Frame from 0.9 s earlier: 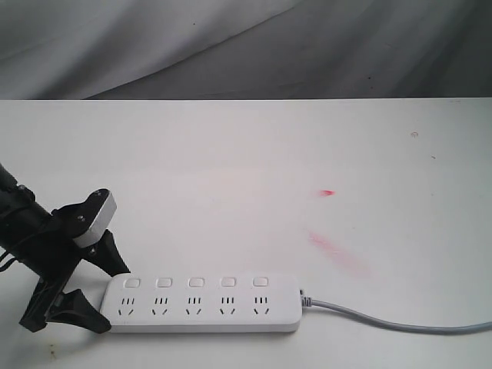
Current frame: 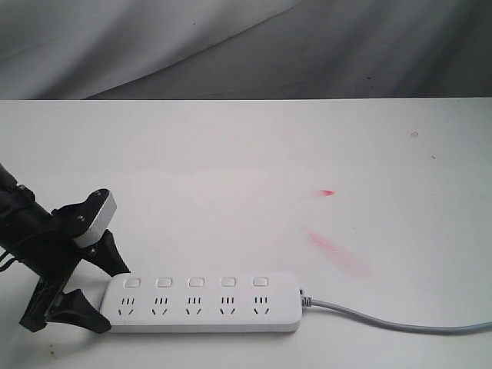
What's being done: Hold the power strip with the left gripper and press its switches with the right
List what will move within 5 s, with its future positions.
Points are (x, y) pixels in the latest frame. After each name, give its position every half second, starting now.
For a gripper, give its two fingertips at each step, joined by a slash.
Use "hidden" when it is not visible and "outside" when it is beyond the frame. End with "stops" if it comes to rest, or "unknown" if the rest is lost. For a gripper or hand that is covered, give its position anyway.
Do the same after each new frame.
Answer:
robot's left gripper: (125, 277)/(110, 325) (125, 277)/(110, 325) (125, 277)/(110, 325) (125, 277)/(110, 325) (125, 277)/(110, 325) (125, 277)/(110, 325) (125, 277)/(110, 325) (125, 277)/(110, 325) (125, 277)/(110, 324) (126, 271)/(112, 321) (108, 191)/(96, 265)

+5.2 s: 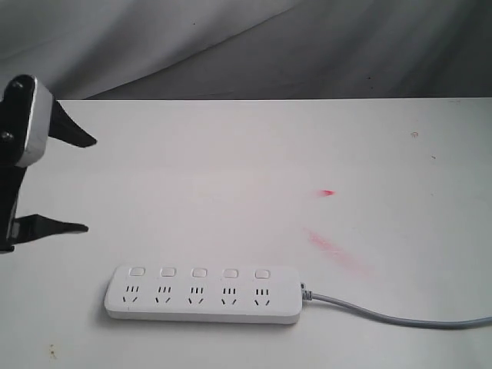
robot's left gripper: (86, 142)/(82, 223) outside outside outside outside outside outside outside outside outside outside

